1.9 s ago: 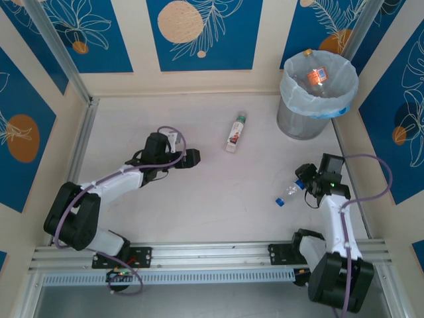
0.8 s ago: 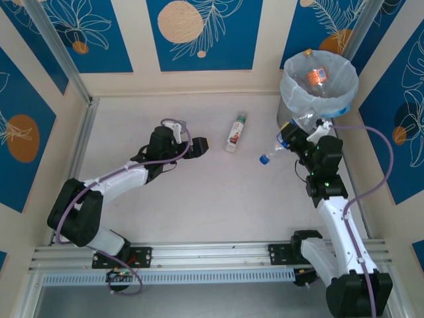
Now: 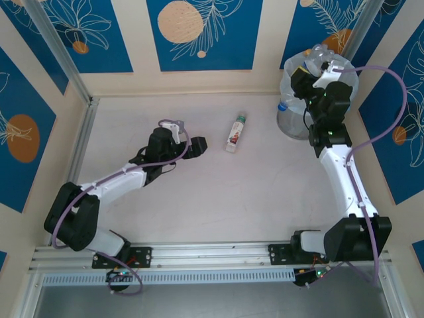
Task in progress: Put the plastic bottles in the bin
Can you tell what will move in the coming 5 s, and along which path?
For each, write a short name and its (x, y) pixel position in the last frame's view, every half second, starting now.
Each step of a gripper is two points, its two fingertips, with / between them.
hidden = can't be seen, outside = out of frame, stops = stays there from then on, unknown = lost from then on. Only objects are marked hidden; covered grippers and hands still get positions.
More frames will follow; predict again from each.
clear Pepsi bottle with blue cap: (307, 76) (320, 45) (311, 52) (304, 63) (302, 74) (301, 78) stops
robot's left gripper: (188, 145)/(206, 142) (186, 145)/(204, 142) (184, 147)/(202, 144) (182, 148)/(200, 146) (182, 148)/(200, 146) (182, 148)/(200, 146) (183, 150)/(201, 148) (184, 152)/(202, 150) stops
robot's right gripper: (300, 68)/(308, 70) (313, 41)/(324, 40) (308, 48)/(319, 45) (305, 61)/(316, 59) (296, 65)/(317, 64) (285, 59)/(312, 62) (248, 95)/(270, 102) (239, 105)/(260, 112) (235, 110)/(254, 116) (231, 124)/(251, 130) (228, 132)/(243, 135)

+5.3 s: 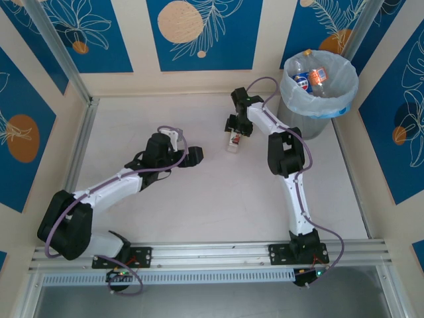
small bottle with white and green label: (237, 133) (240, 131) (249, 116) (259, 103) (281, 87) (315, 57) (322, 62) (328, 68) (329, 77) (329, 83) (329, 85)
robot's left gripper: (183, 153)/(202, 152) (186, 153)/(204, 153) (213, 145)/(231, 151) (215, 147)/(234, 155) (212, 145)/(231, 152) (211, 144)/(230, 151) (210, 145)/(230, 151) (208, 147)/(228, 153) (206, 148)/(227, 154) (206, 148)/(226, 154) (186, 143)/(209, 148)
robot's right gripper: (230, 132)/(241, 134) (233, 130)/(245, 133) (238, 117)/(250, 120) (251, 101)/(263, 104) (273, 84)/(285, 88) (306, 52)/(317, 58) (317, 53)/(332, 57) (330, 63)/(343, 68) (314, 75)/(338, 82) (323, 75)/(347, 83) (315, 59)/(339, 68)

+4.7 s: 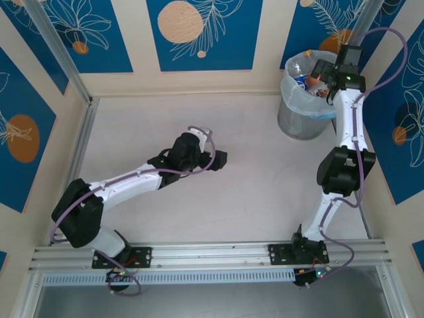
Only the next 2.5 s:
robot's left gripper: (204, 149)/(224, 155) (154, 139)/(179, 140) (104, 157)/(130, 153) (113, 160)/(137, 157) (123, 156)/(145, 155) (121, 155)/(144, 154)
robot's right gripper: (321, 70)/(345, 79) (311, 63)/(335, 72) (284, 111)/(306, 112) (264, 154)/(285, 153) (266, 152)/(287, 150) (268, 148)/(289, 146)

